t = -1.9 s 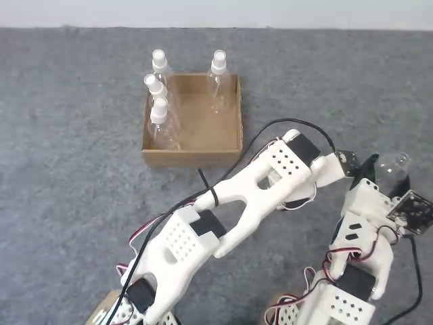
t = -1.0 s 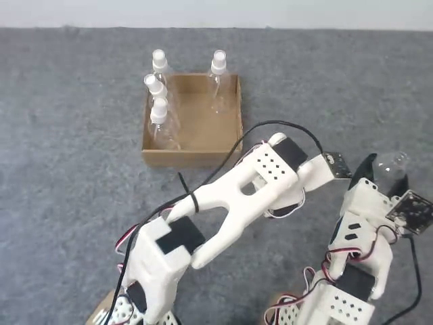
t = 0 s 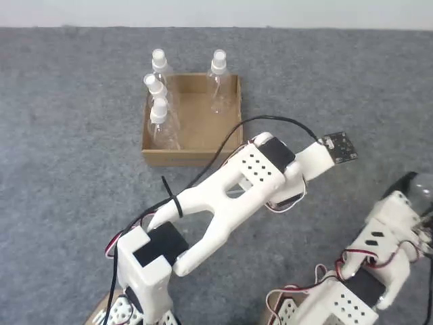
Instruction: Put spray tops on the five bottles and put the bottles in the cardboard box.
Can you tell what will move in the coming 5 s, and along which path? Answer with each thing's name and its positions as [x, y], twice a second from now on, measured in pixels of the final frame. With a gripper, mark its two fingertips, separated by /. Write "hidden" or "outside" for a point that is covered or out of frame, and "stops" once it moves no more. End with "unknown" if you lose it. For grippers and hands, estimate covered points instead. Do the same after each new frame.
clear plastic bottle: [421, 193] hidden hidden hidden hidden hidden hidden hidden hidden [409, 173] [378, 156]
white spray top with tube: [271, 186] hidden [279, 211] [279, 211] [279, 211] hidden [268, 204] hidden hidden [217, 113] [168, 103]
left gripper: [272, 179]/[277, 189] [270, 176]/[281, 194] [268, 174]/[285, 198] [272, 179]/[287, 204] [278, 190]/[289, 214] [277, 194]/[285, 210] [272, 191]/[278, 201] [261, 176]/[267, 185] [243, 142]/[253, 150] [208, 116]/[227, 122] [156, 100]/[186, 104]
right gripper: [415, 173]/[432, 197] [432, 198]/[432, 225] outside outside outside outside outside outside [427, 187]/[432, 212] [396, 152]/[428, 173] [361, 133]/[402, 146]

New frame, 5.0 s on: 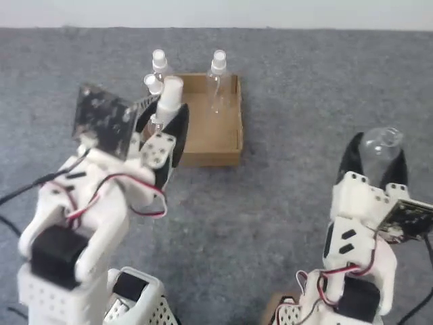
clear plastic bottle: [378, 156] [334, 156] [299, 161] [273, 173] [242, 193] [221, 204] [218, 204] stops
white spray top with tube: [168, 103] [150, 131] [142, 145] [126, 153] [100, 148] [87, 144] [99, 143] [111, 141] [137, 147] [164, 156] [187, 171]
left gripper: [156, 100]/[186, 104] [139, 120]/[169, 125] [129, 133]/[161, 135] [109, 146]/[143, 140] [83, 142]/[108, 133] [70, 139]/[90, 128] [84, 137]/[104, 126] [97, 135]/[117, 124] [123, 139]/[146, 131] [151, 146]/[176, 143] [174, 158]/[201, 160]
right gripper: [361, 133]/[402, 146] [312, 137]/[353, 139] [275, 146]/[313, 139] [248, 161]/[283, 146] [215, 189]/[244, 167] [194, 206]/[220, 179] [191, 205]/[216, 178] [188, 204]/[213, 178] stops

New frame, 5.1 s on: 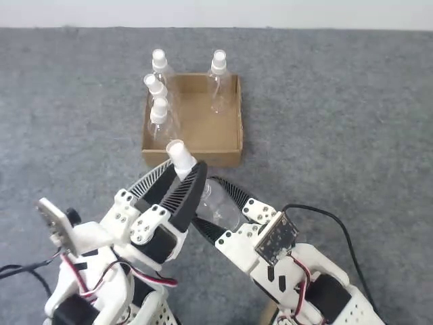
clear plastic bottle: [216, 204] [216, 204] [215, 205] [214, 205] [214, 204] [215, 205] [214, 206] [212, 207] [222, 194] [220, 174] [217, 152]
white spray top with tube: [189, 171] [196, 184] [206, 194] [204, 193] [202, 193] [203, 195] [219, 208] [218, 211] [231, 200] [224, 173] [218, 143]
left gripper: [175, 158]/[203, 161] [177, 155]/[213, 166] [187, 164]/[194, 168] [167, 159]/[187, 164] [148, 154]/[181, 160] [164, 156]/[186, 159] [190, 171]/[209, 178] [160, 162]/[181, 165] [143, 162]/[151, 162] [128, 167]/[133, 167] [124, 174]/[129, 174]
right gripper: [187, 204]/[212, 177] [187, 204]/[212, 177] [187, 205]/[210, 179] [188, 205]/[210, 179] [188, 205]/[210, 179] [188, 206]/[209, 179] [189, 207]/[209, 179] [192, 210]/[210, 184] [201, 195]/[223, 171] [197, 172]/[220, 148] [194, 147]/[220, 129]

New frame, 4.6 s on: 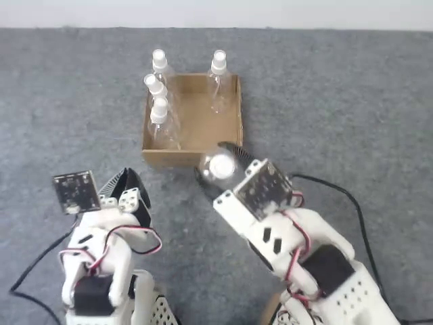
clear plastic bottle: [219, 170] [216, 147] [214, 124] [213, 112] [214, 120] [214, 120] [217, 121] [220, 122] stops
white spray top with tube: [221, 167] [217, 137] [212, 108] [211, 93] [211, 102] [211, 102] [215, 101] hidden hidden hidden [222, 99]
left gripper: [125, 169]/[130, 169] [124, 175]/[128, 175] [122, 182]/[127, 182] stops
right gripper: [195, 167]/[219, 144] [194, 142]/[221, 125] [193, 116]/[222, 106] [196, 104]/[225, 97] [196, 116]/[226, 107] [196, 115]/[226, 107] [199, 115]/[231, 107] [202, 118]/[238, 108] [203, 125]/[244, 109] [204, 135]/[248, 114] [212, 151]/[253, 128]

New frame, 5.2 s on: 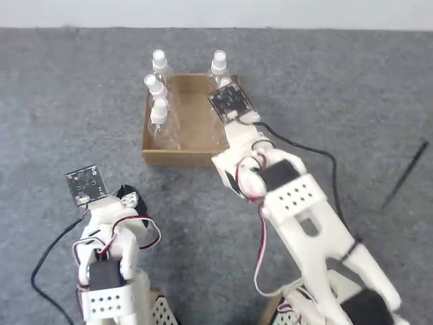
left gripper: [122, 186]/[127, 186] [123, 190]/[128, 190] [125, 200]/[130, 199] [127, 207]/[132, 205] stops
right gripper: [216, 158]/[255, 135] [229, 169]/[245, 160] [237, 183]/[248, 179] [247, 188]/[257, 184] [253, 196]/[263, 193] [263, 209]/[274, 206] [281, 219]/[292, 218] [296, 222]/[307, 222] [300, 221]/[311, 223] stops

